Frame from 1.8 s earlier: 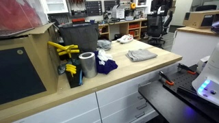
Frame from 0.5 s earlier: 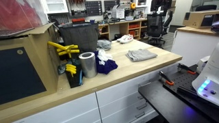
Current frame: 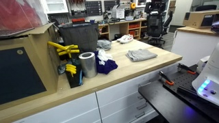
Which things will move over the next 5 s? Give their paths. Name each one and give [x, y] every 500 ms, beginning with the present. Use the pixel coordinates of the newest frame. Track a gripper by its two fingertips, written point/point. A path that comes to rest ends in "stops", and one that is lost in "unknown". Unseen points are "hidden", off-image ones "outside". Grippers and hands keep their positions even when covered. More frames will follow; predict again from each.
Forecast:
grey cloth: [141, 55] [141, 55] [141, 55] [141, 55] [141, 55] [141, 55] [141, 55] [141, 55] [141, 55] [139, 55] [136, 55]
gripper: [157, 19]/[148, 20] [152, 23]/[143, 23] [150, 24]/[141, 25] [149, 24]/[140, 25] [148, 27]/[138, 28] [145, 38]/[135, 39] [142, 46]/[133, 46] [138, 48]/[129, 49] [135, 52]/[129, 52] [133, 53]/[132, 53] [131, 55]/[131, 55]

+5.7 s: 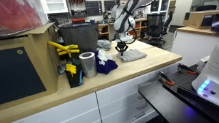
gripper: [122, 56]/[122, 56] [124, 54]/[119, 54] [128, 47]/[120, 48] [129, 49]/[120, 50] [126, 50]/[118, 50] [124, 53]/[117, 53] [122, 53]/[120, 53] [121, 49]/[120, 49] [126, 52]/[126, 52] [133, 54]/[133, 54] [136, 56]/[135, 56]

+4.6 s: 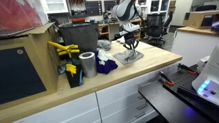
grey cloth: [128, 57] [129, 57] [130, 59] [132, 60] stops
gripper: [134, 54]/[134, 54] [137, 57]/[136, 57] [144, 59]/[139, 61] [148, 55]/[139, 59] [150, 53]/[140, 56] [146, 52]/[136, 54] [142, 58]/[136, 58] [139, 60]/[139, 60] [144, 58]/[144, 58] [143, 56]/[141, 57] [138, 57]/[131, 58]

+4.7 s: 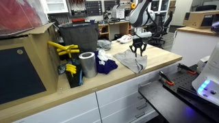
gripper: [141, 56]/[136, 57] [134, 59]/[130, 59] [131, 60]/[131, 60] [134, 61]/[134, 61] [139, 61]/[139, 61] [155, 59]/[154, 59] [160, 55]/[160, 55] [147, 54]/[147, 54] [141, 58]/[141, 58] [146, 64]/[146, 64] [150, 62]/[150, 62]

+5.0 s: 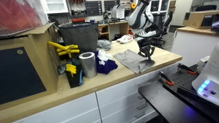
grey cloth: [134, 61] [134, 61] [134, 61] [134, 61] [134, 61] [134, 61] [134, 61] [137, 62] [138, 63] [138, 62] [137, 61]
gripper: [150, 62]/[150, 62] [146, 62]/[146, 62] [155, 66]/[155, 66] [158, 63]/[157, 63] [144, 54]/[144, 54] [139, 56]/[138, 56] [139, 60]/[139, 60] [142, 61]/[142, 61] [144, 61]/[144, 61] [142, 60]/[142, 60] [140, 59]/[139, 59]

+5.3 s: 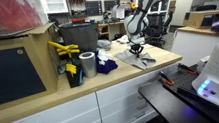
gripper: [138, 58]/[138, 58] [137, 55]/[137, 55] [137, 55]/[137, 56] [138, 58]/[138, 58] [141, 58]/[136, 58] [140, 55]/[129, 57] [139, 58]/[127, 60] [138, 59]/[128, 62] [135, 60]/[126, 64] [135, 63]/[127, 68] [137, 64]/[129, 70]

